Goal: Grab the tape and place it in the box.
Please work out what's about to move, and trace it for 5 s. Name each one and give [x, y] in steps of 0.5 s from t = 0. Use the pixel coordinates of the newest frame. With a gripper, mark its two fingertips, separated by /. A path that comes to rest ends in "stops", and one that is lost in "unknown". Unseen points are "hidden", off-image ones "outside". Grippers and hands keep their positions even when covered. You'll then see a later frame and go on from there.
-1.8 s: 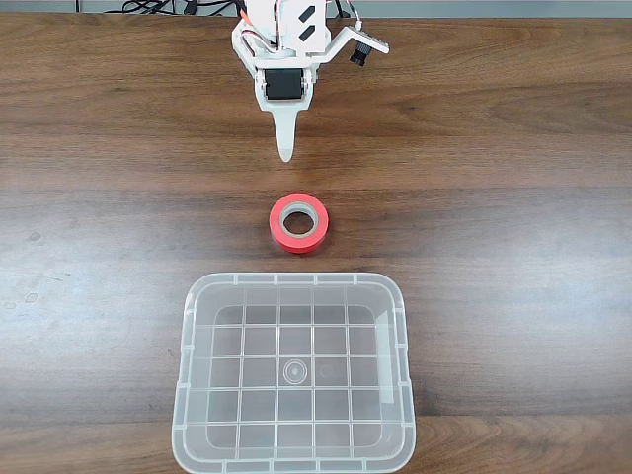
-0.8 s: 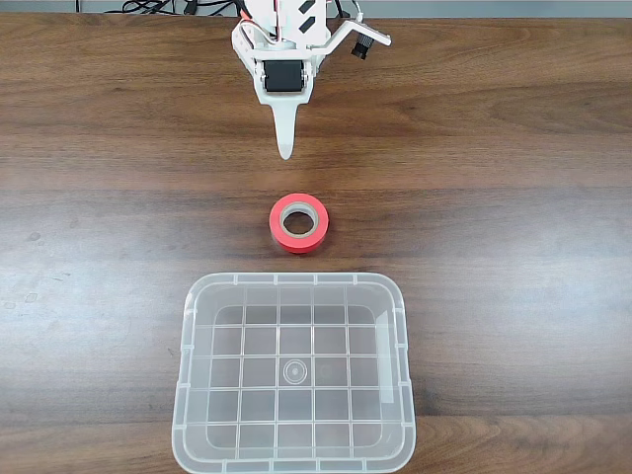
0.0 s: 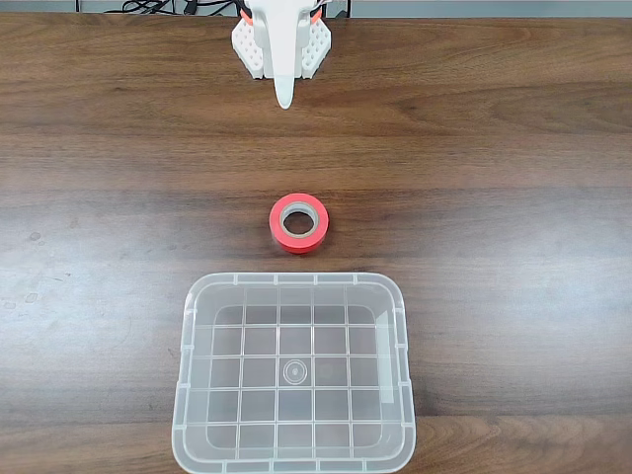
red tape roll: [298, 223] [298, 223] [298, 223] [298, 223] [298, 223] [300, 224] [301, 224] [292, 214] [292, 211] [301, 221] [310, 250]
gripper: [284, 110]/[284, 110] [287, 197]/[287, 197] [288, 219]/[288, 219] [301, 223]/[300, 214] [298, 210]/[297, 196] [300, 222]/[299, 210] [301, 223]/[300, 218] [294, 213]/[294, 208] [295, 207]/[295, 201] [295, 201]/[295, 195] [315, 235]/[315, 229]

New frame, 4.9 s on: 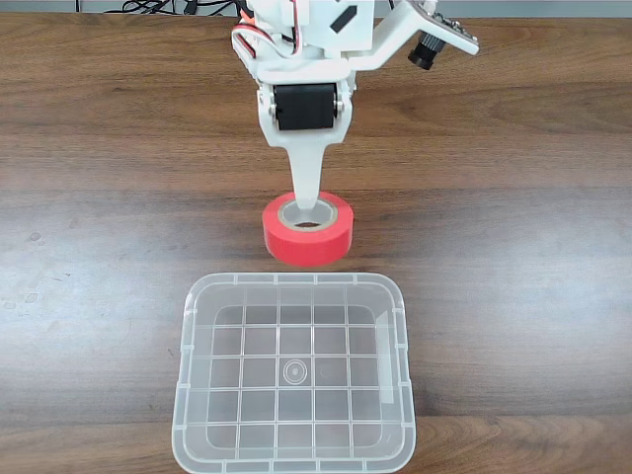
red tape roll: [307, 228] [317, 312] [317, 360] [323, 375] [324, 379] [324, 384] stops
gripper: [307, 217]/[306, 213] [321, 321]/[320, 314] [320, 353]/[320, 346] [321, 356]/[319, 337] [321, 357]/[319, 336] [312, 305]/[312, 303] [312, 217]/[312, 217] [298, 119]/[298, 119] [295, 150]/[295, 150] [292, 162]/[292, 162] [292, 163]/[292, 163]

